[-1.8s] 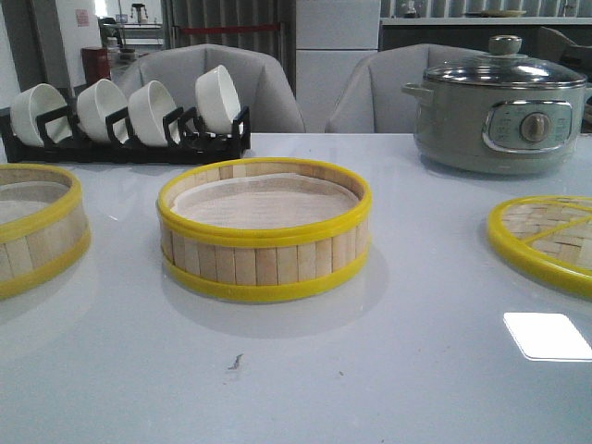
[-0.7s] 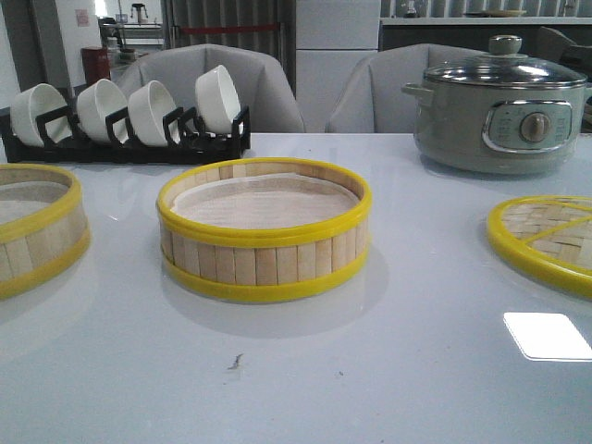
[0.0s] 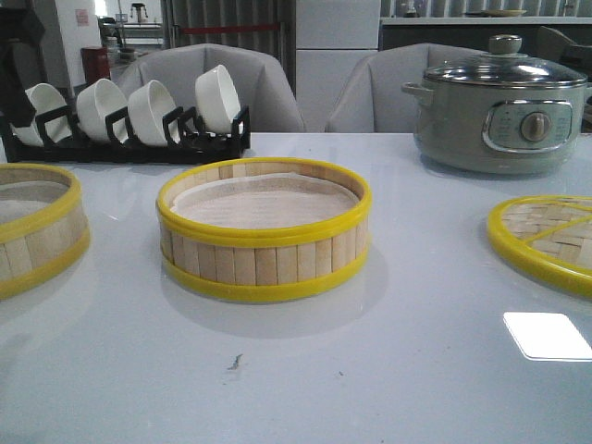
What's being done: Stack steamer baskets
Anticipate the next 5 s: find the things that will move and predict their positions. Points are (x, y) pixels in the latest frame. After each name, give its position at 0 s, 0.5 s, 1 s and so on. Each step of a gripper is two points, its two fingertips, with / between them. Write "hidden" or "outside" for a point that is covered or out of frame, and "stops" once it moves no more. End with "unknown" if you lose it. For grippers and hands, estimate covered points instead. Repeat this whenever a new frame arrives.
bamboo steamer basket with yellow rims: (7, 229) (7, 229) (9, 226) (41, 184) (206, 161) (258, 172) (262, 175) stops
left gripper: (0, 126)/(24, 125) (33, 174)/(78, 174) (45, 207)/(88, 217) (99, 145)/(122, 154) (279, 127)/(305, 136) (336, 159)/(363, 169) (341, 167)/(369, 178) (336, 153)/(388, 167) outside outside outside

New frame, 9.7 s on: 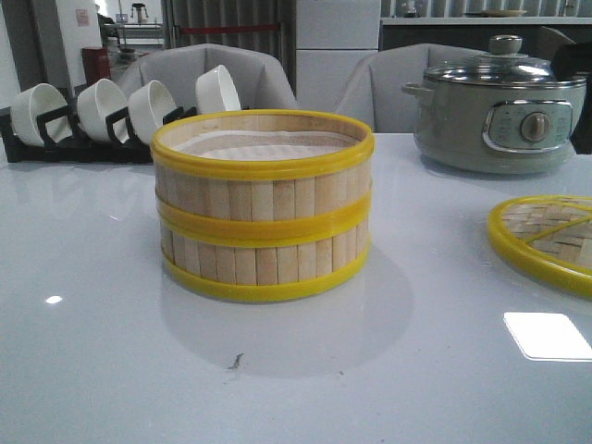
woven steamer lid with yellow rim: (586, 243) (586, 243) (586, 243) (586, 243) (586, 243) (586, 243) (586, 242) (524, 153) (407, 87) (287, 103) (263, 130)
right gripper: (581, 154)/(590, 155) (576, 166)/(590, 168) (573, 146)/(590, 149) (589, 159)/(590, 162) (588, 189)/(590, 192) (584, 212)/(590, 214) (586, 215)/(590, 217) (520, 121)/(538, 122) (402, 50)/(427, 50) (280, 64)/(306, 64) (251, 94)/(278, 94)

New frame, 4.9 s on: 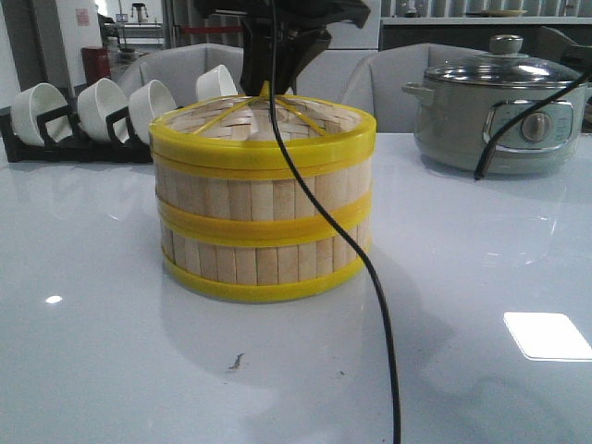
right gripper: (252, 93)/(278, 93) (249, 95)/(278, 94) (240, 62)/(290, 66) outside outside outside outside outside outside outside outside

